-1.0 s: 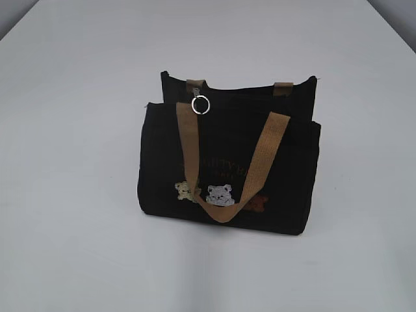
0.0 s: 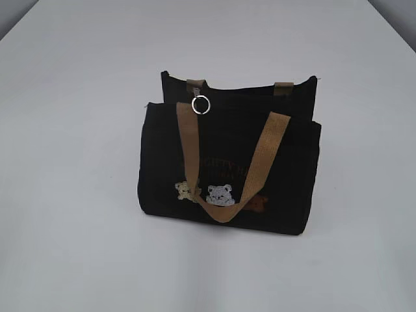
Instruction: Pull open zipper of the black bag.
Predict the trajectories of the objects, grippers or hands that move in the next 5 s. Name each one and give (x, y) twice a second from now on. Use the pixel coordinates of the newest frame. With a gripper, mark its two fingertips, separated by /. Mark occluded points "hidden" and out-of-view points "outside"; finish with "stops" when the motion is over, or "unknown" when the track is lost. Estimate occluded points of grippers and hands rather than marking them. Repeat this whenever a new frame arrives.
black tote bag with tan straps: (229, 157) (229, 157) (229, 157) (231, 158) (240, 161) (242, 160) (240, 159) stops
robot's left gripper: outside (67, 87)/(82, 106) (155, 123)/(166, 142) (169, 148)/(170, 151) (178, 156)/(180, 159) (182, 154)/(184, 157) (171, 150)/(174, 153) (101, 144)/(119, 146) outside outside outside
robot's right gripper: outside outside outside (355, 108)/(376, 86) (196, 110)/(214, 96) (228, 93)/(229, 92) (309, 99)/(319, 99) (399, 145)/outside outside outside outside

